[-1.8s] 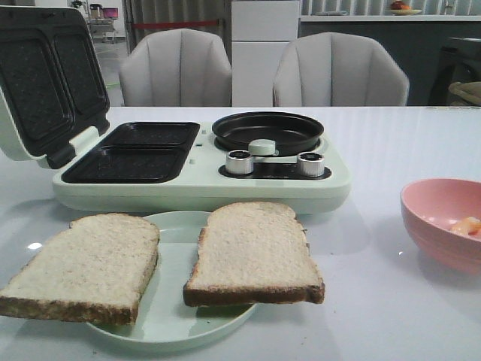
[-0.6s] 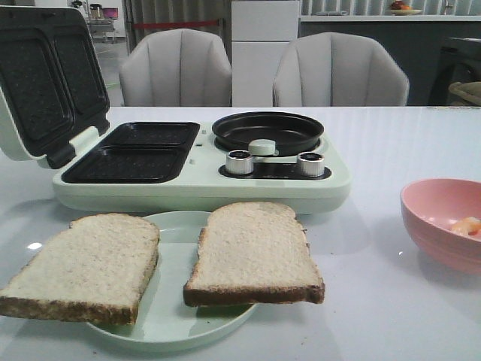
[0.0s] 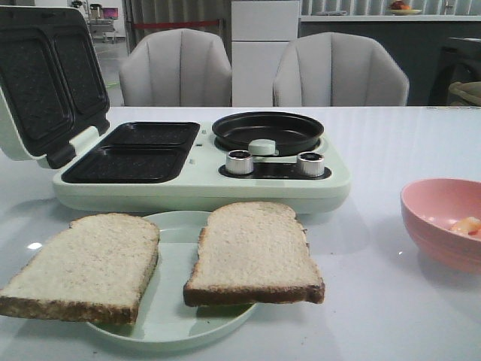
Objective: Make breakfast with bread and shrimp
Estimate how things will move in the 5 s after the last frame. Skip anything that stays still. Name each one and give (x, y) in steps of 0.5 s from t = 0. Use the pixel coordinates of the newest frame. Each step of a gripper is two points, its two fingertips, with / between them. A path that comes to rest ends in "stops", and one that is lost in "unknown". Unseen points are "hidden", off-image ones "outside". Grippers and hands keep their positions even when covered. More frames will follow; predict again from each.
bread slice: (84, 267) (84, 267) (84, 267) (84, 267) (85, 267) (90, 267) (95, 267) (100, 256) (104, 159) (112, 56) (149, 34)
robot's left gripper: outside outside outside outside outside (57, 219)/(48, 310) (64, 244)/(57, 305) (61, 261)/(59, 283) (29, 134)/(31, 157) outside/(23, 6) outside

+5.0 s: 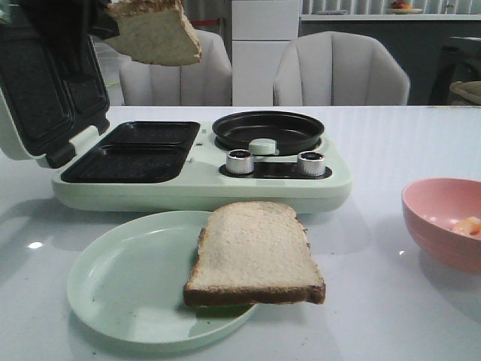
bread slice: (149, 32) (159, 90) (161, 117) (162, 125) stops
robot's left gripper: outside (135, 47)/(140, 58) (140, 100)/(145, 111) (135, 82)/(147, 114) (96, 66)/(115, 97) outside outside outside stops
robot's right gripper: outside outside outside outside outside outside outside outside outside outside (430, 159)/outside

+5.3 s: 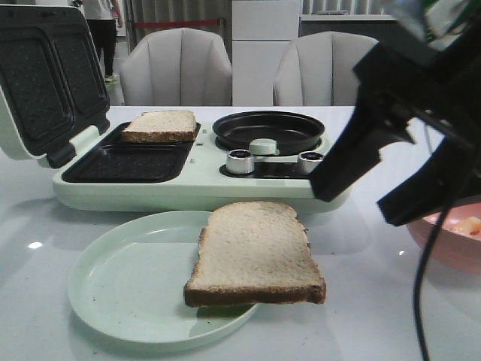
bread slice: (254, 255) (252, 255) (248, 244) (222, 183) (117, 80) (115, 139) (117, 144) (119, 150) stops
robot's right gripper: (317, 185)/(376, 212) (260, 238)/(303, 257) (265, 246)/(286, 255) (250, 137)/(270, 151) (126, 57)/(146, 71) (133, 113)/(165, 132) (163, 14)/(202, 38) (402, 28)/(458, 33) outside stops

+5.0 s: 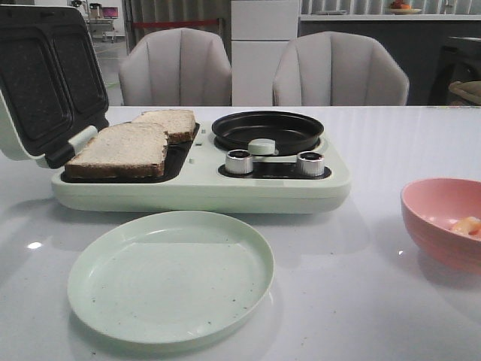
mint green sandwich maker lid: (47, 84) (47, 84) (47, 84) (49, 83) (60, 86) (119, 111) (129, 128) stops
robot's left gripper: outside outside outside outside outside (51, 18)/(58, 12) (61, 11)/(70, 7) outside outside stops

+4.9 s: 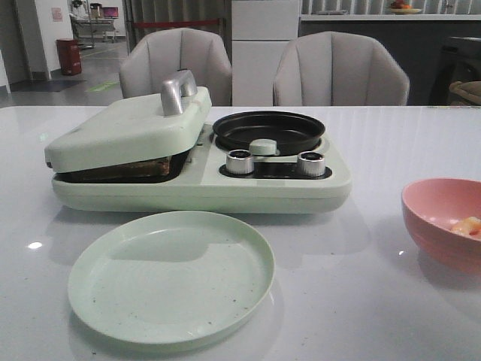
pink bowl: (455, 224) (455, 224) (455, 224) (452, 218) (437, 150) (378, 59) (309, 47) (296, 28) (296, 18) (340, 48) (385, 78)
shrimp: (467, 226) (467, 226) (467, 226) (465, 223) (450, 160) (373, 75) (299, 79) (278, 110) (263, 135) (261, 134) (260, 134)
robot's right gripper: outside outside outside outside outside outside (329, 14)/(340, 1) outside outside outside (403, 60)/(419, 50)

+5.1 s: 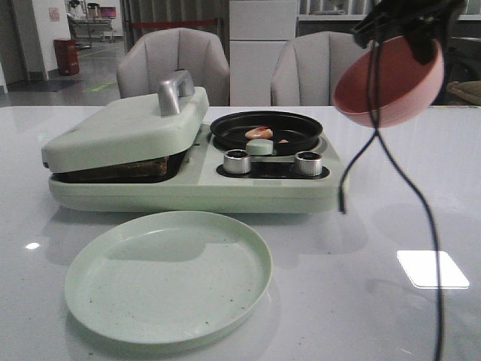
pink bowl: (389, 81) (458, 166) (444, 203) (443, 218) stops
robot's right gripper: (421, 58)/(437, 49) outside outside outside (447, 119)/outside outside outside outside outside stops

